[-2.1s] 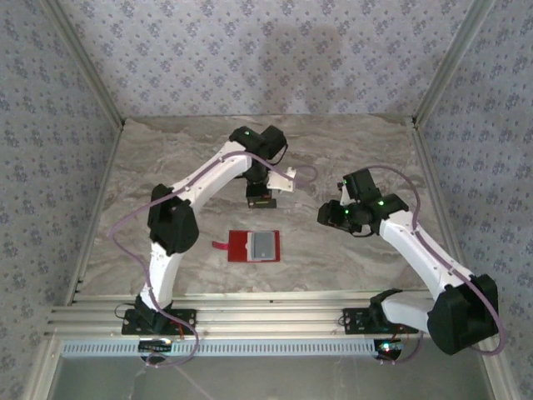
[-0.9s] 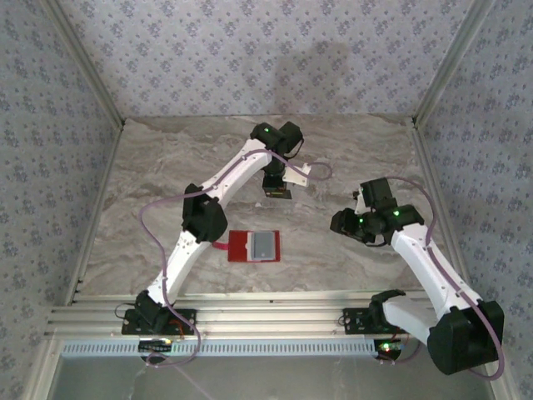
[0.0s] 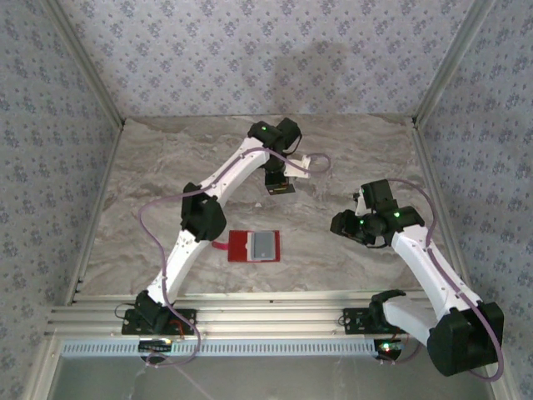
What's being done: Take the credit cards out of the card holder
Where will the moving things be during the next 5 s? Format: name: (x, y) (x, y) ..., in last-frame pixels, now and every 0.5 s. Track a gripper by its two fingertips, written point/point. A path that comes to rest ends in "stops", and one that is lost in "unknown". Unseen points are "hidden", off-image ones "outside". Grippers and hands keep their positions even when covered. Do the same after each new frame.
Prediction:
robot's left gripper: (280, 186)/(280, 187) (279, 183)/(279, 183) (275, 183)/(275, 183) (276, 194)/(276, 194) (275, 186)/(274, 191) (277, 185)/(278, 191) (265, 181)/(270, 187) (243, 203)/(250, 204) (240, 220)/(248, 219) (253, 234)/(259, 232) (270, 242)/(274, 241)
robot's right gripper: (333, 228)/(345, 233) (333, 228)/(345, 233) (333, 229)/(345, 234) (333, 228)/(345, 233) (333, 229)/(345, 234) (331, 228)/(343, 233) (315, 226)/(326, 230) (292, 229)/(298, 230) (279, 238)/(279, 238) stops

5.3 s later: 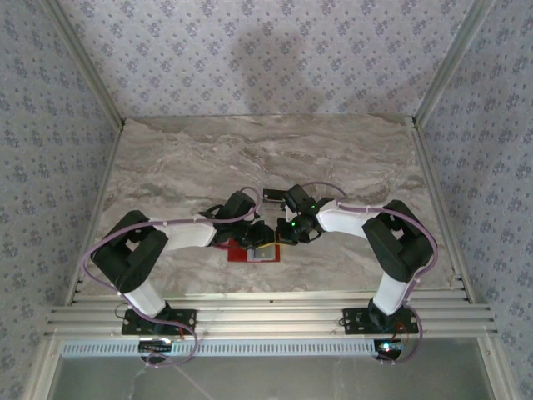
robot's left gripper: (271, 243)/(275, 242) (272, 243)/(274, 242) (269, 249)/(271, 249) (269, 249)/(271, 248) (258, 248)/(261, 248) (244, 245)/(257, 247) (232, 243)/(244, 246) (225, 244)/(238, 247) (229, 242)/(244, 241) (232, 243)/(246, 242) (226, 245)/(241, 243)

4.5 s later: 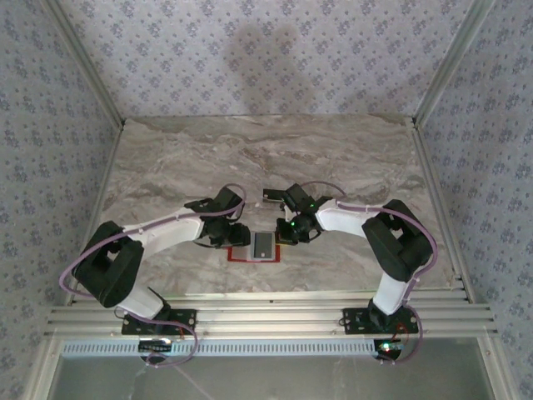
robot's left gripper: (232, 243)/(246, 242) (226, 245)/(241, 243) (228, 242)/(242, 243) (247, 240)/(254, 240) (256, 242)/(260, 241) stops

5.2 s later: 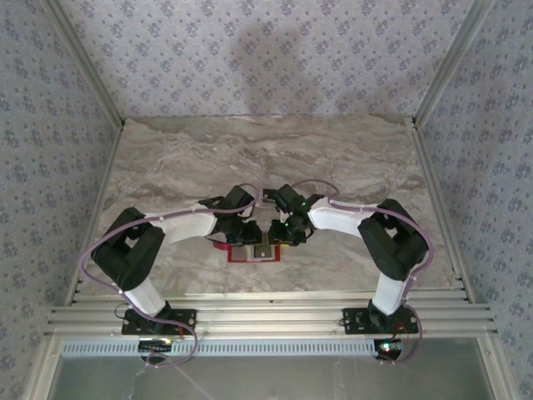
black credit card: (262, 245) (257, 245) (256, 245) (257, 245) (257, 245) (256, 244) (250, 243) (247, 232) (258, 219) (269, 201) (274, 196)
robot's left gripper: (255, 243)/(260, 242) (250, 243)/(256, 242) (247, 239)/(255, 238) (248, 242)/(255, 240) (250, 243)/(254, 242) (248, 241)/(250, 240) (245, 239)/(245, 239) (244, 227)/(245, 227) (260, 216)/(260, 216) (272, 199)/(272, 200) (278, 192)/(278, 193)
robot's right gripper: (273, 243)/(281, 244) (272, 243)/(281, 244) (272, 243)/(281, 244) (272, 243)/(281, 244) (272, 243)/(281, 244) (272, 243)/(281, 244) (272, 243)/(281, 244) (277, 236)/(286, 237) (298, 231)/(308, 233) (312, 235)/(322, 237) (318, 238)/(328, 240)

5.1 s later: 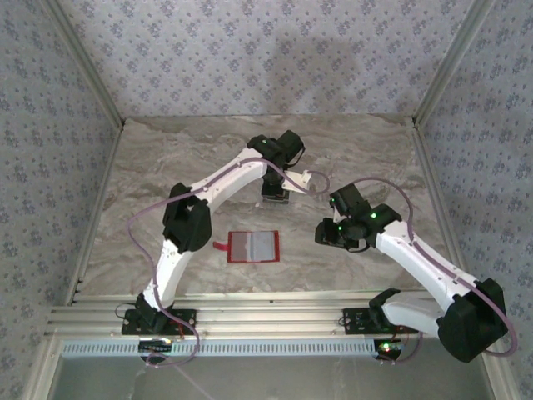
robot's left gripper: (278, 192)/(278, 193) (279, 191)/(279, 191) (280, 196)/(279, 197) (280, 186)/(280, 192) (280, 181)/(281, 188) (272, 188)/(277, 193) (265, 208)/(270, 208) (255, 224)/(260, 223) (245, 237)/(249, 236) (249, 238)/(252, 237) (267, 242)/(269, 241)
robot's right gripper: (319, 238)/(329, 240) (321, 239)/(331, 241) (322, 240)/(332, 242) (323, 240)/(333, 242) (321, 238)/(331, 240) (308, 235)/(318, 237) (294, 233)/(302, 235) (283, 235)/(290, 236) (277, 240)/(278, 240) stops

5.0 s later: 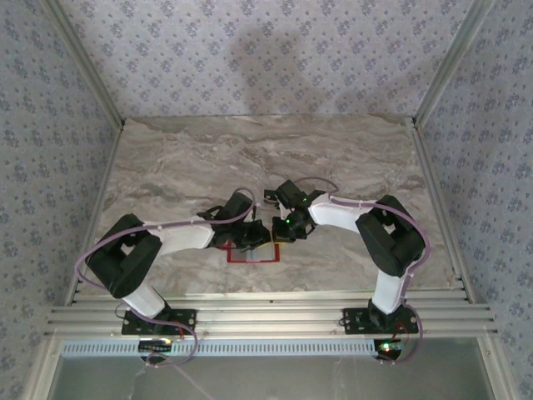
robot's left gripper: (268, 242)/(270, 241) (269, 247)/(272, 245) (267, 247)/(270, 246) (258, 247)/(263, 246) (243, 247)/(252, 247) (233, 246)/(243, 246) (223, 246)/(234, 247) (227, 237)/(239, 238) (247, 240)/(256, 238) (253, 242)/(258, 241) (252, 245)/(256, 244)

